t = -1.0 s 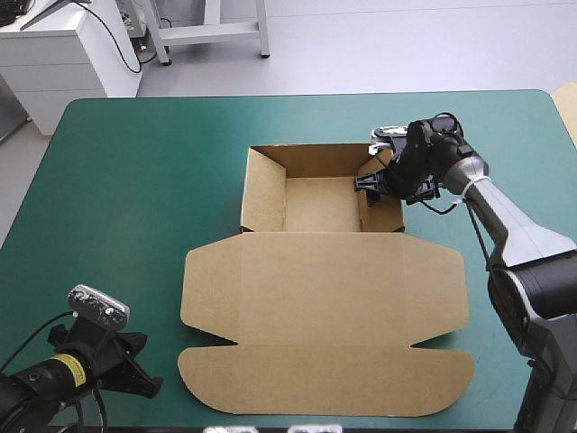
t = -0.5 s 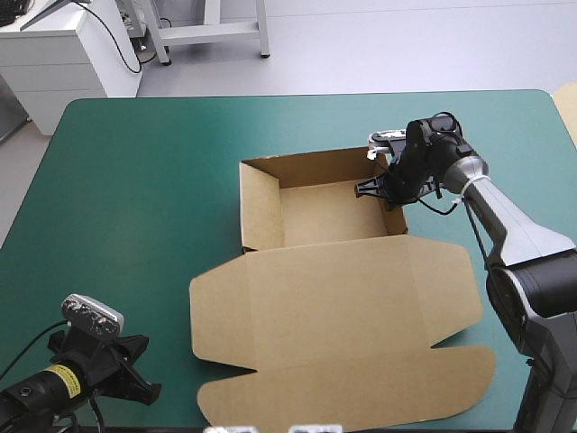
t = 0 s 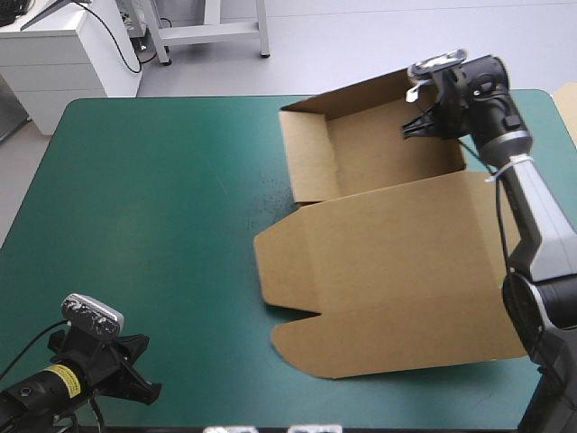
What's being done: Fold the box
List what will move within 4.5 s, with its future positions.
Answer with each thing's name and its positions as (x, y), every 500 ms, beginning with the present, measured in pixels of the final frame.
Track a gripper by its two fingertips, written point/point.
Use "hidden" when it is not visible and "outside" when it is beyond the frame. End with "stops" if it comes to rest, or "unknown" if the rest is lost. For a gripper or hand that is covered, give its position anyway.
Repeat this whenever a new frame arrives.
open cardboard box: (397, 233) (513, 217) (536, 241) (527, 240) (534, 240) stops
left gripper: (148, 337)/(160, 386) (148, 337)/(160, 385) (147, 337)/(160, 385) (147, 336)/(160, 385) (149, 332)/(161, 381) (145, 311)/(158, 371) (134, 319)/(144, 393) (135, 327)/(143, 405) (131, 335)/(139, 415) (131, 336)/(138, 416)
right gripper: (444, 138)/(450, 135) outside outside outside outside (482, 188)/(514, 150) (471, 306)/(500, 246) (470, 378)/(503, 300) (462, 395)/(493, 321) (462, 395)/(492, 322)

